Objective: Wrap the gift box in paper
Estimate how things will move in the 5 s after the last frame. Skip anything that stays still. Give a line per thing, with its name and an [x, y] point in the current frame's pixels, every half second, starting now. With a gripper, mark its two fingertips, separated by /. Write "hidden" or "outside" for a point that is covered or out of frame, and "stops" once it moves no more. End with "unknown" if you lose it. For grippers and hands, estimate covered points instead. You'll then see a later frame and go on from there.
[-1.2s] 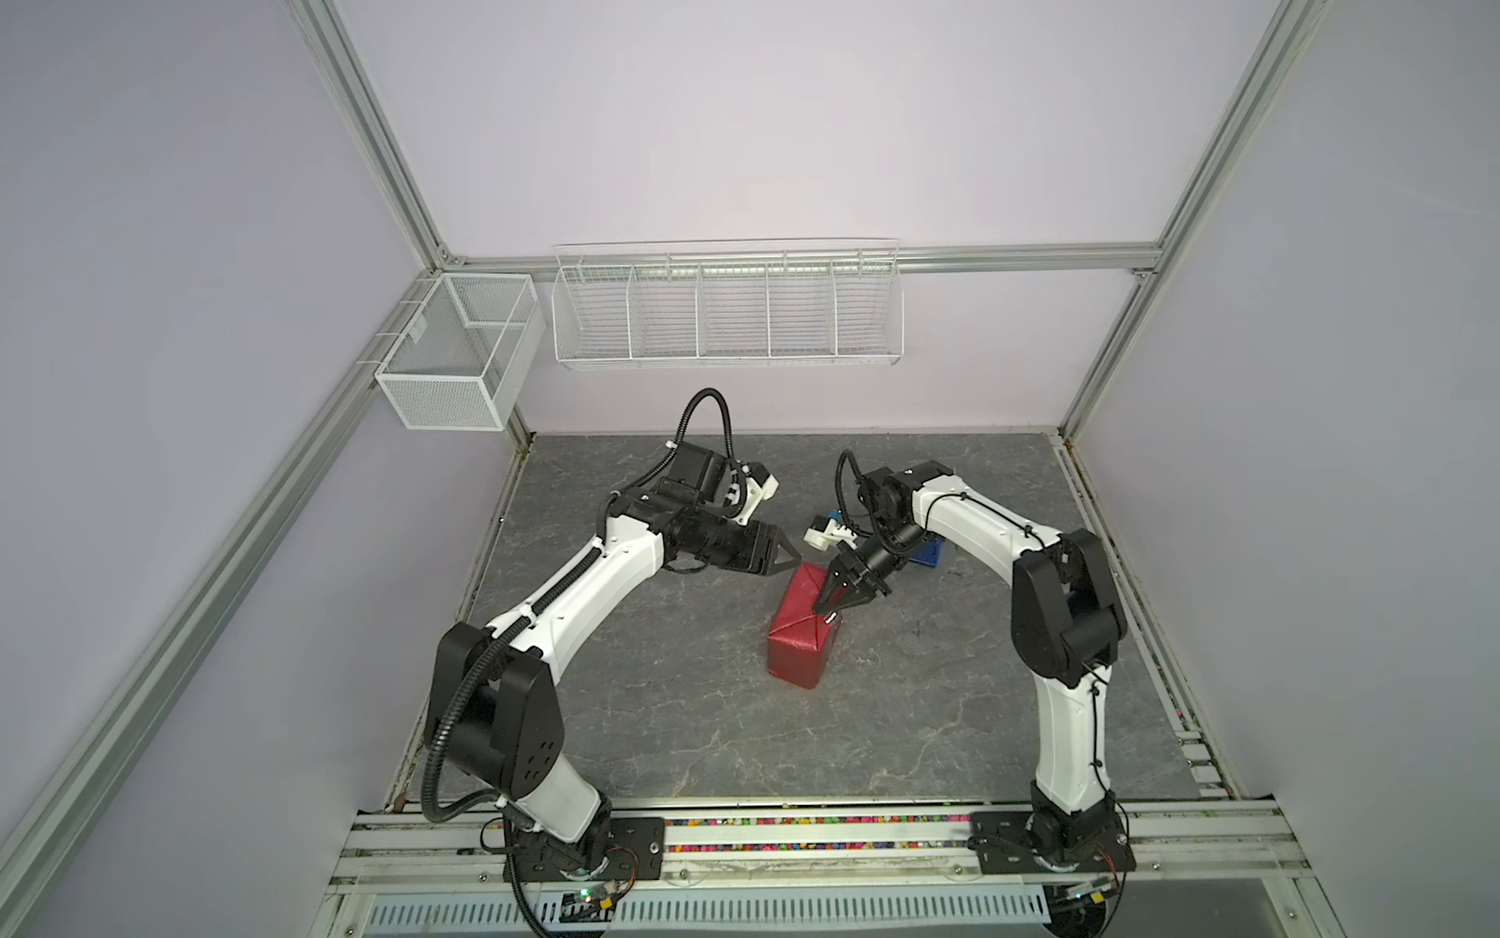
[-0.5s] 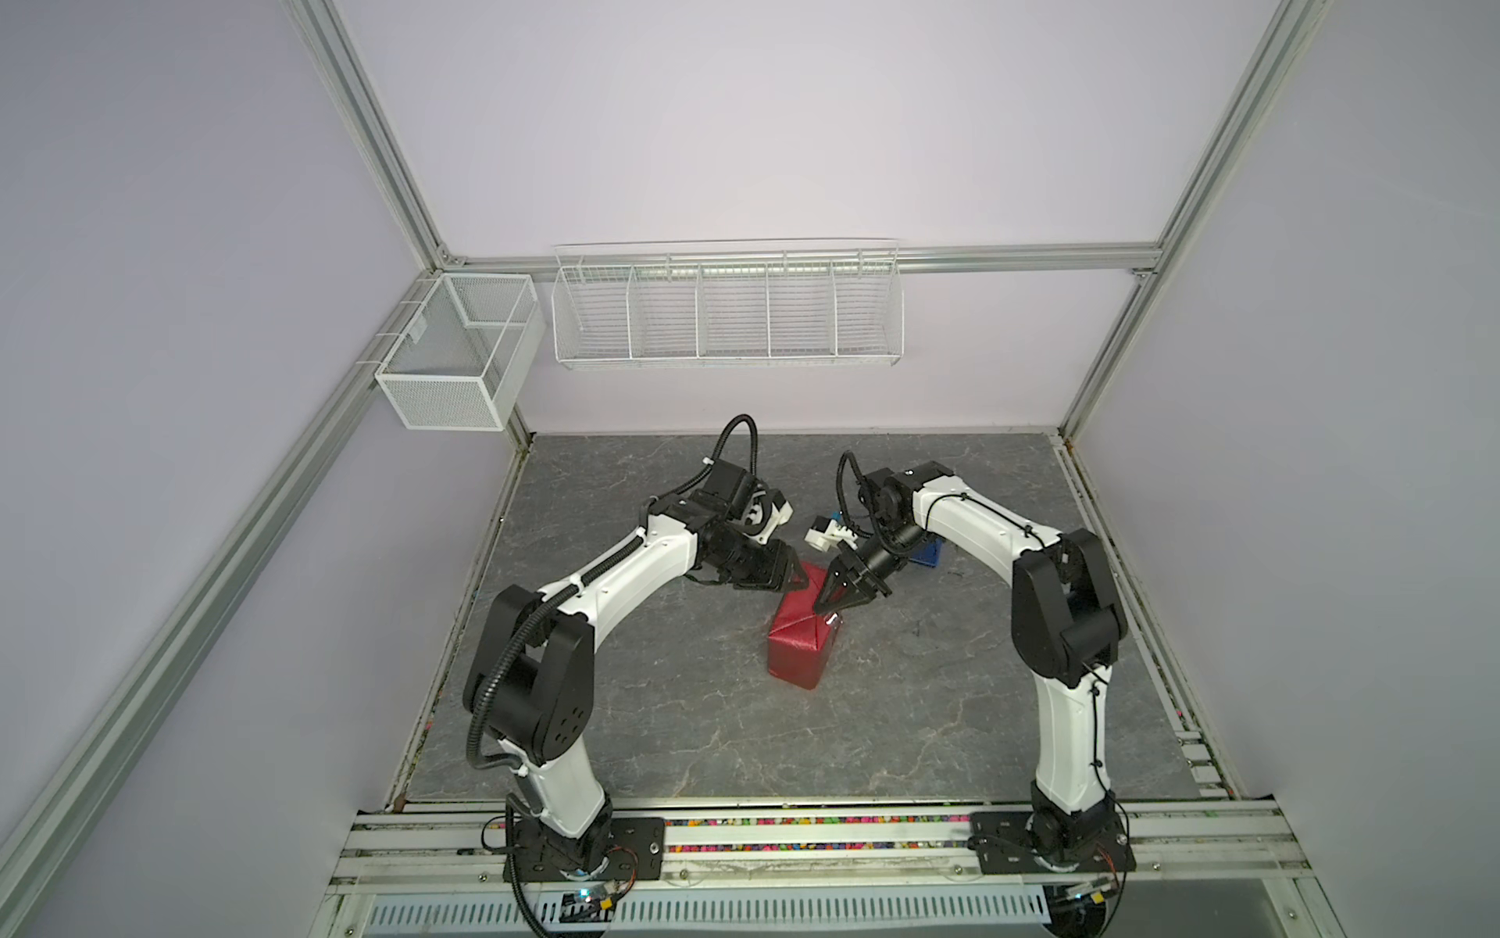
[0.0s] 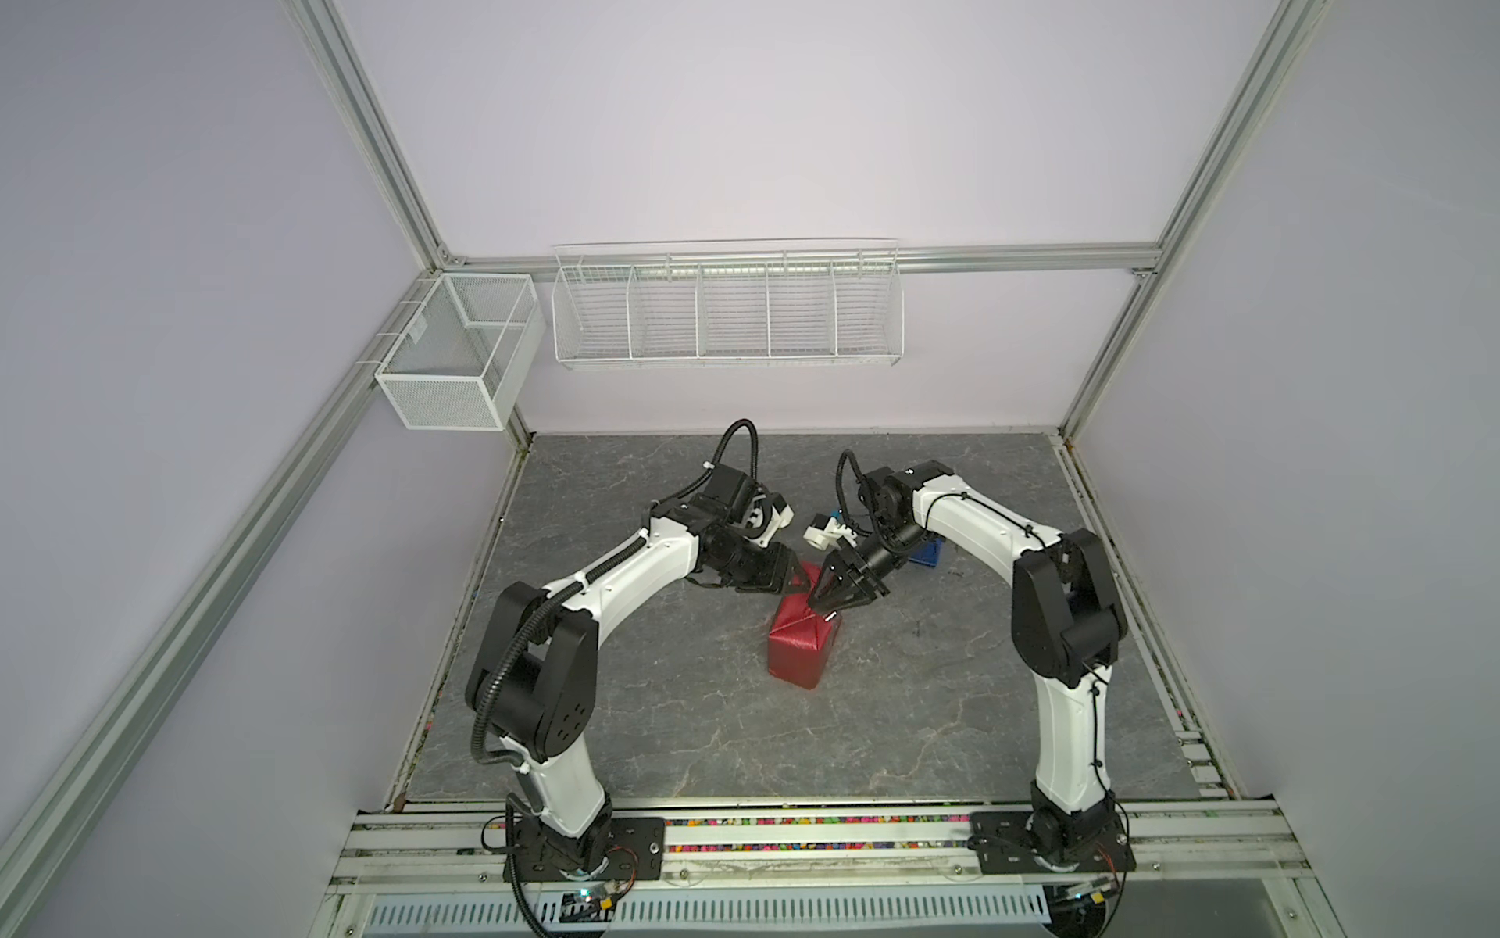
right gripper: [811, 603]/[823, 614] [817, 609]/[827, 616] [824, 614]/[832, 621] [831, 618]/[838, 625] [831, 623]/[838, 630] [826, 610]/[833, 617] [822, 605]/[829, 613] [828, 613]/[834, 621] [834, 621]/[840, 629] [827, 629]/[836, 636] [866, 615]/[877, 623]

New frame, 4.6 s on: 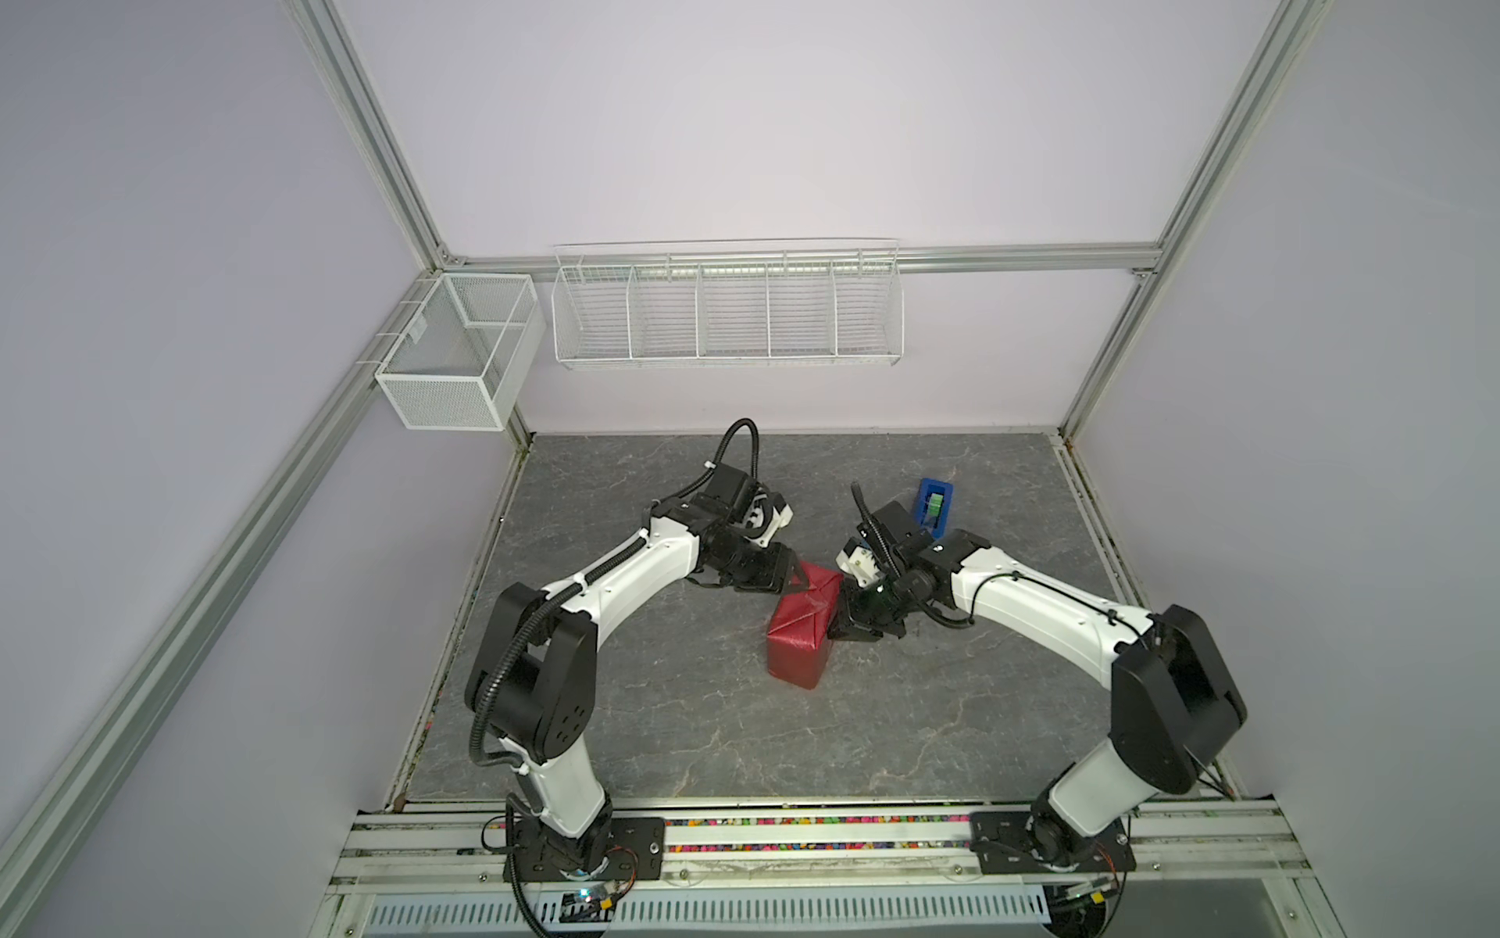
red wrapped gift box: [806, 624] [806, 624] [806, 624] [808, 625] [811, 616] [802, 564] [795, 540] [788, 548] [769, 551] [751, 552] [748, 553]
left gripper: [809, 586]/[809, 579] [810, 592]/[814, 577] [825, 616]/[834, 592] [826, 629]/[839, 603] [824, 623]/[837, 596] [798, 572]/[811, 547] [774, 550]/[790, 524] [771, 556]/[783, 533] [761, 557]/[766, 538] [715, 570]/[722, 553] [622, 607]/[645, 595]
right gripper: [827, 631]/[837, 638] [872, 612]/[883, 621] [890, 611]/[902, 620] [896, 616]/[907, 625] [900, 616]/[912, 626] [907, 606]/[918, 615] [908, 600]/[920, 610] [907, 600]/[919, 610] [923, 592]/[931, 586] [953, 583]/[958, 559] [985, 588]/[992, 569]

